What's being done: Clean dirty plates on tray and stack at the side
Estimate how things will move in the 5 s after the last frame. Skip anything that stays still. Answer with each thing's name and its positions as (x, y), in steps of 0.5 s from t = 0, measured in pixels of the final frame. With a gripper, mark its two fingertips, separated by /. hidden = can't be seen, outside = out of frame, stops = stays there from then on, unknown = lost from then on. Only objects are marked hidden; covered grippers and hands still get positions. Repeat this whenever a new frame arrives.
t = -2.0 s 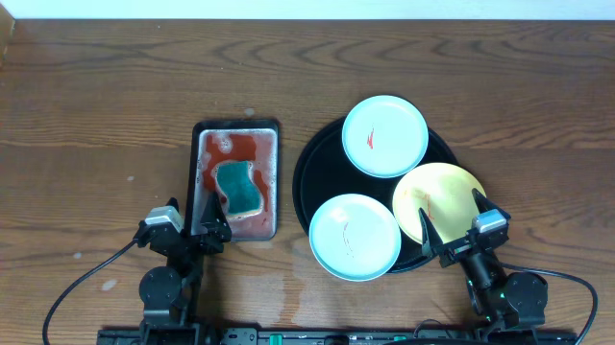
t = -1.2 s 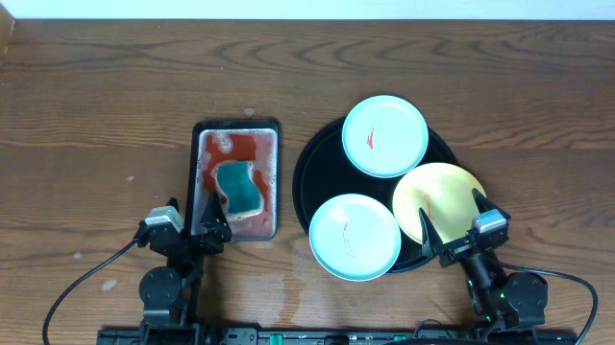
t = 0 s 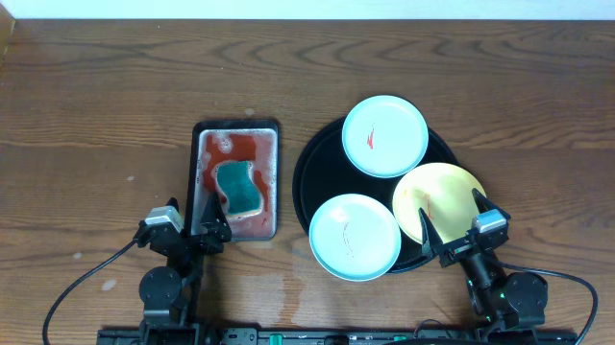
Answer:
light blue plate with faint smear: (355, 237) (355, 237) (355, 237) (355, 237) (355, 237) (355, 237) (355, 237) (355, 237) (354, 225) (354, 206) (349, 210)
robot's left gripper: (176, 199)/(214, 193) (176, 199)/(214, 193) (176, 199)/(214, 193) (176, 199)/(214, 193) (192, 193)/(230, 195) (192, 183)/(232, 178) (200, 192)/(238, 182) (202, 200)/(241, 190) (201, 194)/(240, 186) (201, 193)/(240, 184) (208, 192)/(245, 182)
robot's right gripper: (422, 209)/(471, 191) (422, 209)/(471, 191) (422, 209)/(471, 191) (423, 208)/(473, 191) (422, 209)/(472, 189) (429, 172)/(480, 155) (413, 164)/(447, 160) (392, 246)/(408, 247) (395, 245)/(395, 245) (397, 195)/(397, 195) (386, 196)/(392, 195)

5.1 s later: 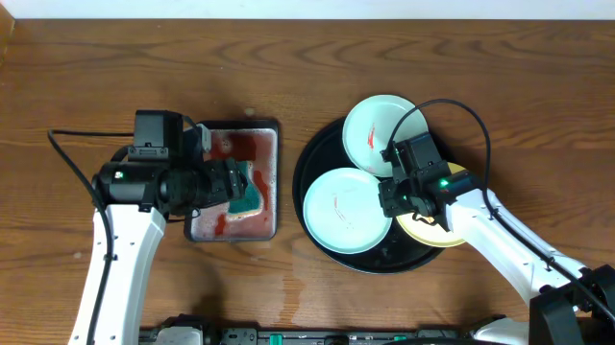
green sponge: (238, 188) (238, 188) (240, 190) (238, 193) (247, 191) (284, 188) (338, 186) (339, 197) (327, 193) (351, 194) (359, 202)
light blue plate with red stain: (385, 136) (385, 136) (385, 136) (385, 136) (385, 136) (387, 135) (391, 134) (391, 134) (399, 137) stops
yellow plate: (440, 205) (440, 205) (440, 205) (440, 205) (440, 205) (440, 205) (441, 206) (441, 206) (438, 216) stops
robot's left gripper: (208, 191)/(245, 181) (217, 190)/(251, 184) (236, 194)/(250, 191) (236, 195)/(238, 194) (240, 187)/(242, 187) (273, 191)/(276, 191) (340, 187)/(343, 187) (333, 206)/(335, 205) (315, 194)/(317, 194) (357, 198)/(359, 198) (369, 210)/(371, 209)
robot's right gripper: (385, 195)/(393, 194) (381, 190)/(392, 189) (385, 208)/(396, 207) (391, 200)/(405, 198) (382, 196)/(389, 195) (386, 195)/(386, 195) (386, 196)/(386, 196) (386, 196)/(386, 196) (382, 199)/(382, 199) (386, 197)/(386, 197) (387, 197)/(387, 197)

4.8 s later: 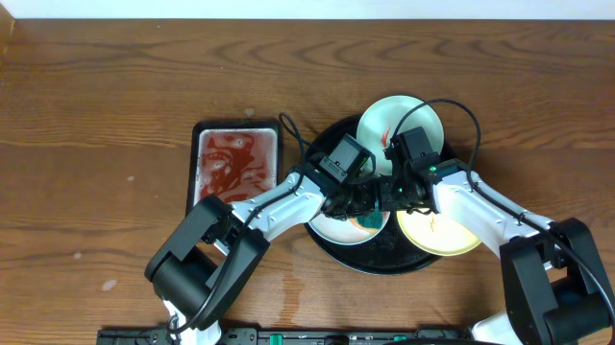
green sponge: (368, 205) (345, 198) (322, 191) (303, 182) (229, 178) (232, 197) (235, 212) stops
light blue plate with faint smear: (348, 203) (344, 201) (341, 199) (342, 202) (351, 203) (352, 183) (353, 166) (349, 163) (348, 163) (348, 163) (353, 161)
robot's left gripper: (372, 209)/(374, 209) (341, 211)/(344, 210) (305, 191)/(307, 191) (291, 180)/(293, 180) (225, 177)/(229, 175) (216, 193)/(239, 186) (203, 187)/(241, 175) stops
robot's right gripper: (387, 197)/(387, 197) (386, 198)/(386, 198) (384, 200)/(384, 200) (384, 200)/(384, 200) (394, 198)/(394, 198) (405, 164)/(405, 164) (387, 160)/(387, 160) stops

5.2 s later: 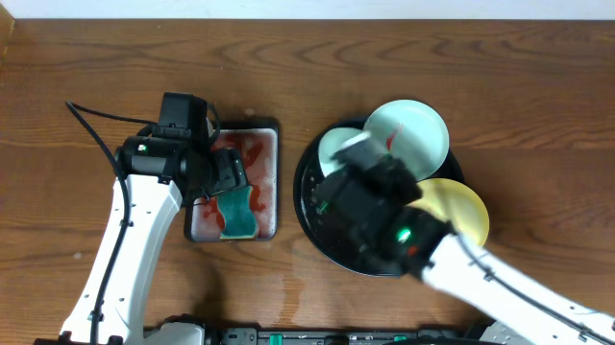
light blue plate with faint smear: (356, 160) (477, 153) (526, 156) (527, 164) (527, 173) stops
light blue plate with red stain: (406, 141) (406, 141) (406, 141) (406, 141) (406, 141) (384, 139) (368, 138) stops
yellow plate: (441, 221) (441, 221) (441, 221) (441, 221) (441, 221) (429, 204) (390, 206) (368, 220) (373, 223) stops
robot's left gripper: (203, 187)/(242, 175) (203, 187)/(242, 175) (203, 187)/(242, 175) (203, 187)/(242, 175) (203, 187)/(242, 175) (203, 187)/(242, 175) (203, 187)/(242, 175) (203, 187)/(242, 175) (203, 187)/(242, 175) (209, 185)/(240, 175) (234, 206)/(244, 203)
robot's right gripper: (393, 156)/(393, 156) (525, 153)/(525, 153) (569, 204)/(569, 204) (534, 181)/(539, 190) (481, 213)/(499, 222) (482, 226)/(482, 226) (434, 201)/(434, 201) (405, 219)/(405, 219) (405, 201)/(421, 204) (413, 197)/(429, 197) (419, 204)/(437, 204)

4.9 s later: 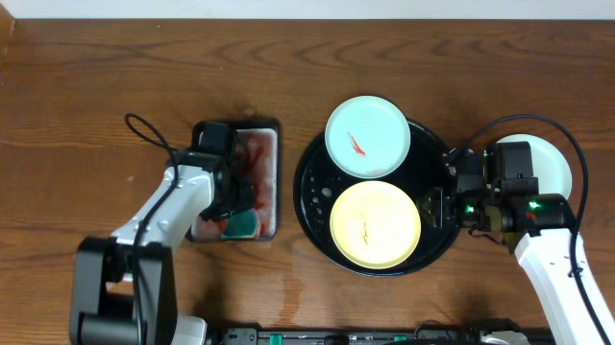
green sponge: (237, 213) (239, 208) (240, 194) (239, 192) (246, 188) (283, 184) (351, 209) (366, 215) (349, 201) (380, 210) (374, 217)
light blue plate with red stain: (368, 137) (368, 137) (368, 137) (368, 137) (368, 135) (368, 135) (369, 132) (371, 130) (382, 127) stops
yellow plate: (375, 224) (375, 224) (375, 224) (375, 223) (372, 219) (371, 218) (370, 216) (369, 213) (364, 208) stops
robot's left gripper: (231, 209)/(245, 204) (236, 203)/(238, 202) (236, 184)/(239, 184) (235, 184)/(237, 183) (236, 183)/(238, 183) (291, 159)/(294, 159) (369, 209)/(371, 209) (355, 212)/(357, 212) (332, 195)/(335, 196) (390, 210)/(392, 210) (364, 213)/(366, 213)
robot's right gripper: (419, 204)/(436, 204) (433, 203)/(450, 205) (431, 210)/(444, 212) (413, 217)/(415, 217) (411, 214)/(411, 214) stops

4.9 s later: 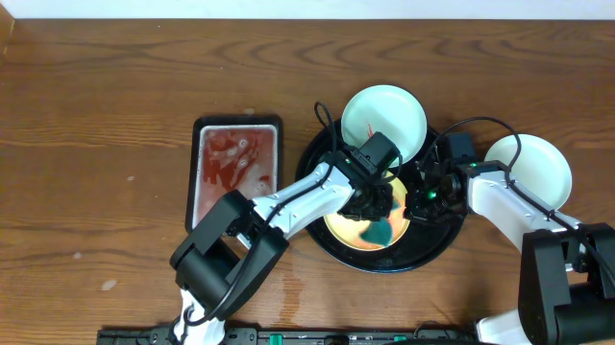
green sponge: (381, 220) (346, 202) (365, 195) (356, 193) (347, 192) (327, 190) (261, 185) (235, 178) (235, 168) (235, 161) (235, 161)
yellow plate: (366, 208) (365, 206) (366, 205) (366, 205) (367, 206) (369, 204) (376, 196) (377, 190) (372, 186) (367, 178) (366, 172)
robot's left gripper: (376, 214)/(378, 214) (326, 196)/(328, 196) (371, 186)/(373, 186) (382, 194)/(385, 194) (338, 178)/(340, 179) (334, 174)/(337, 174) (238, 165)/(240, 165) (223, 171)/(234, 168) (215, 167)/(243, 160) (209, 167)/(248, 158) (210, 167)/(248, 158)
robot's right gripper: (407, 215)/(407, 215) (406, 216)/(406, 216) (408, 216)/(408, 216) (408, 216)/(408, 216) (408, 216)/(408, 216) (408, 215)/(408, 215) (421, 197)/(421, 197) (429, 181)/(429, 181) (414, 182)/(414, 182) (407, 175)/(407, 175) (405, 169)/(405, 169)

